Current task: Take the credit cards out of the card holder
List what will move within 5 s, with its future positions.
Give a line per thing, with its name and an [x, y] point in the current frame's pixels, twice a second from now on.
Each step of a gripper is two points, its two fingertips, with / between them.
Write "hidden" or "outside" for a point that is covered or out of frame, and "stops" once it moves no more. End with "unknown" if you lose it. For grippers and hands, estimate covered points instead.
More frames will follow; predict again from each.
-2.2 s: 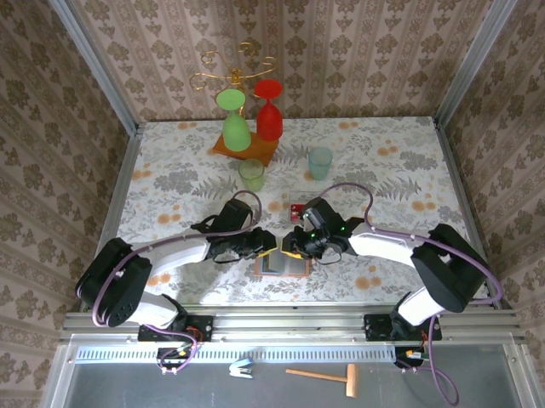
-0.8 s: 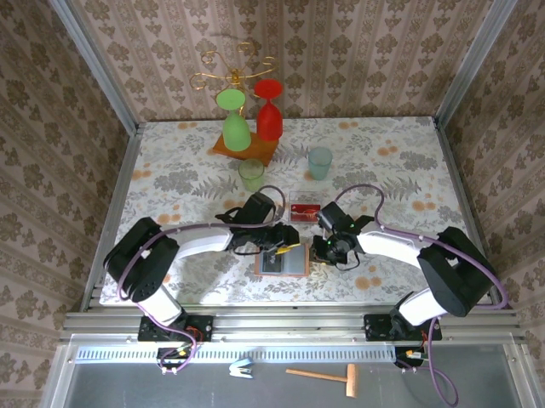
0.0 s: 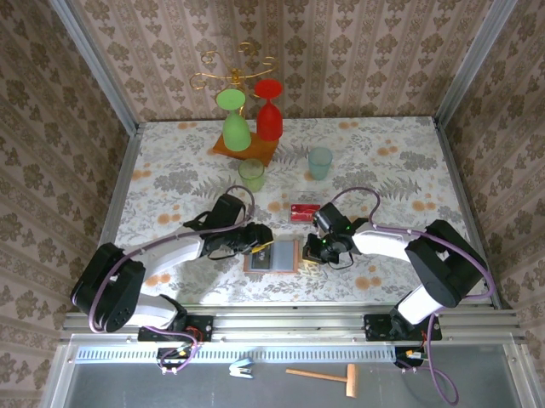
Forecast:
robot's left gripper: [265, 244]/[273, 239] [261, 248]/[269, 243] [253, 253]/[260, 249] [251, 258]/[259, 253] [253, 256]/[260, 252] [257, 251]/[259, 249] [258, 252]/[259, 251] [258, 253]/[259, 253] stops
robot's right gripper: [305, 258]/[306, 258] [308, 251]/[313, 253] [290, 246]/[295, 247] [276, 251]/[281, 252] [272, 253]/[277, 254] [270, 252]/[275, 254] [269, 252]/[274, 253] [268, 254]/[272, 255] [270, 255]/[275, 256] [273, 255]/[279, 256] [275, 255]/[281, 256]

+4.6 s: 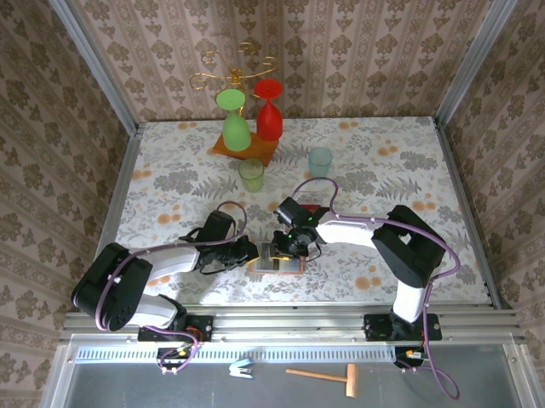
black credit card: [270, 257] [271, 257] [271, 257] [272, 257] [272, 257] [272, 256] [273, 256] [279, 254] [291, 253] [294, 234] [302, 214]
robot's left gripper: [258, 256]/[259, 255] [257, 257]/[258, 256] [260, 249]/[261, 248] [263, 255]/[264, 254] [262, 256]/[263, 256] [262, 256]/[262, 256] [263, 256]/[263, 256] [263, 256]/[263, 256] [263, 255]/[264, 254] [260, 247]/[263, 246] [251, 241]/[255, 239]
robot's right gripper: [274, 255]/[279, 256] [275, 254]/[281, 255] [277, 250]/[282, 251] [278, 251]/[283, 252] [280, 252]/[284, 254] [278, 253]/[282, 255] [278, 253]/[280, 254] [285, 251]/[286, 251] [296, 250]/[296, 250] [299, 228]/[299, 228] [303, 211]/[303, 211]

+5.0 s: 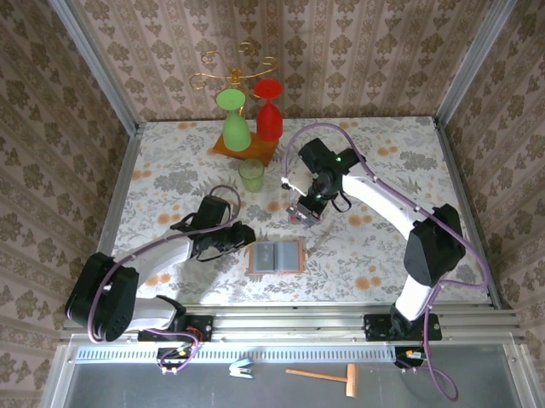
black credit card: [302, 214] [305, 201] [307, 189] [307, 196] [307, 197] [303, 186] [305, 192] [306, 197] stops
robot's left gripper: [251, 241]/[255, 239] [245, 238]/[249, 235] [242, 242]/[246, 239] stops
robot's right gripper: [303, 211]/[303, 211] [307, 188]/[307, 188] [308, 184]/[308, 184] [308, 191]/[308, 191] [307, 193]/[307, 193] [304, 182]/[304, 182] [304, 186]/[304, 186] [308, 194]/[308, 194] [306, 199]/[306, 199] [305, 202]/[306, 199] [307, 196]/[309, 192]

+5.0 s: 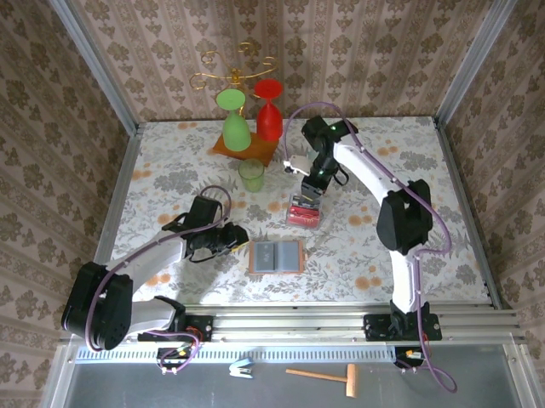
robot's left gripper: [243, 243]/[248, 240] [244, 248]/[248, 245] [247, 256]/[252, 253] [250, 255]/[252, 254] [251, 257]/[251, 257] [251, 259]/[251, 259] [251, 259]/[252, 259] [252, 259]/[252, 259] [253, 254]/[256, 252] [260, 254]/[265, 251] [260, 256]/[266, 253]
robot's right gripper: [307, 197]/[309, 193] [297, 221]/[301, 217] [279, 234]/[282, 233] [267, 247]/[270, 247] [262, 253]/[267, 254] [262, 256]/[269, 257] [265, 256]/[272, 257] [269, 255]/[276, 257] stops

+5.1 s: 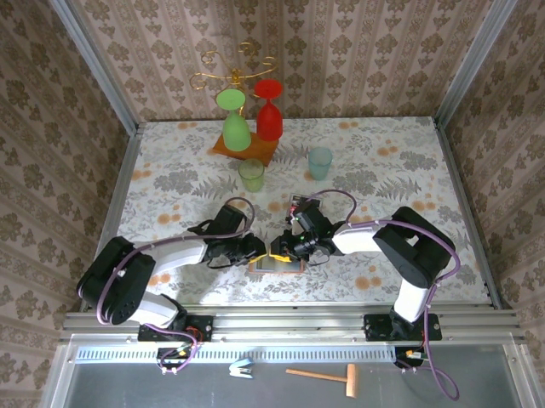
robot's left gripper: [261, 255]/[266, 253] [264, 254]/[267, 252] [266, 253]/[269, 251] [274, 249]/[280, 246] [284, 252]/[292, 247] [287, 251]/[297, 246] [287, 252]/[296, 247] [286, 253]/[296, 248] [276, 245]/[284, 239] [258, 256]/[266, 250] [258, 258]/[266, 253]
robot's right gripper: [271, 253]/[276, 256] [270, 253]/[275, 256] [273, 248]/[279, 251] [285, 245]/[292, 247] [295, 239]/[302, 241] [296, 241]/[304, 244] [297, 242]/[305, 245] [297, 242]/[304, 245] [291, 246]/[299, 248] [276, 252]/[283, 254] [275, 253]/[281, 255]

